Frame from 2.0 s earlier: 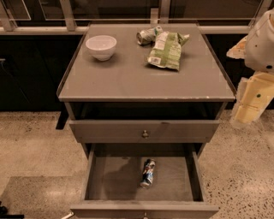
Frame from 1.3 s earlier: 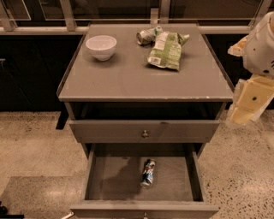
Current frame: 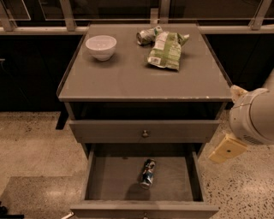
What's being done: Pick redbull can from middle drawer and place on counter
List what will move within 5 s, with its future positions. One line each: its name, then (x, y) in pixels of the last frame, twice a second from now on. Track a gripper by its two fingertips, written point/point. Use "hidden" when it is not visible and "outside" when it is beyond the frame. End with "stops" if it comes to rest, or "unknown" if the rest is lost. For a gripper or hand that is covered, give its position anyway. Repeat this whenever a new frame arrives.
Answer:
robot gripper with yellow fingers: (212, 158)/(232, 88) (201, 172)/(230, 107) (185, 188)/(217, 132) (175, 194)/(207, 141) (169, 197)/(201, 147) (164, 197)/(198, 150) (163, 193)/(200, 151) (161, 192)/(200, 151) (158, 192)/(196, 151) (154, 182)/(190, 156) (152, 179)/(188, 157)

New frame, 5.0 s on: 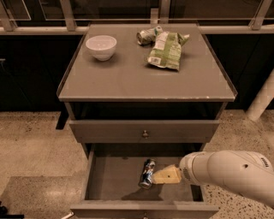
robot gripper with yellow fingers: (152, 179)/(188, 157) (147, 170)/(184, 160) (138, 163)/(176, 161) (130, 163)/(171, 163) (128, 163)/(169, 163) (128, 164)/(169, 164) (130, 164)/(170, 166) (129, 166)/(169, 168) (128, 169)/(168, 171) stops

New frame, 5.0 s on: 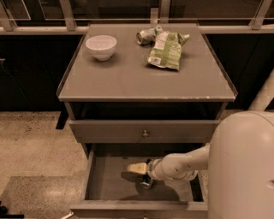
blue and silver Red Bull can: (148, 174) (148, 174) (148, 174) (149, 173) (150, 173) (153, 173) (153, 173) (146, 172) (143, 169) stops
robot gripper with yellow fingers: (128, 169)/(167, 172) (129, 169)/(167, 172) (129, 169)/(167, 172) (137, 170)/(163, 172) (144, 172)/(159, 172) (147, 172)/(160, 172) (147, 172)/(160, 172) (141, 172)/(153, 171) (137, 170)/(149, 168) stops

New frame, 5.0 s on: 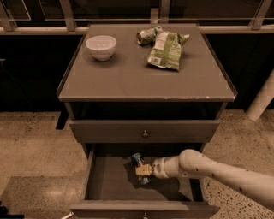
blue and silver Red Bull can: (141, 169) (140, 168) (138, 167) (138, 165) (138, 163) (142, 156) (146, 142) (142, 130) (140, 130) (142, 113) (141, 98)
robot gripper with yellow fingers: (136, 171)/(148, 167) (135, 171)/(147, 167) (132, 171)/(145, 167) (133, 169)/(146, 166) (133, 168)/(146, 164) (136, 161)/(151, 155) (138, 148)/(155, 141) (135, 138)/(152, 129) (132, 138)/(150, 129) (134, 121)/(152, 110) (133, 107)/(152, 95)

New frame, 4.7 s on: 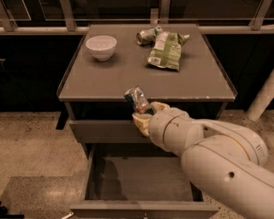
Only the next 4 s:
blue and silver Red Bull can: (142, 107) (141, 94) (139, 80) (134, 69) (123, 72) (130, 67) (131, 68) (130, 71) (133, 75)
robot gripper with yellow fingers: (134, 116)/(153, 104) (133, 102)/(151, 91) (132, 88)/(149, 77) (128, 76)/(144, 66) (118, 79)/(132, 71) (125, 73)/(138, 65) (125, 73)/(138, 64) (121, 76)/(139, 65) (115, 82)/(147, 62)

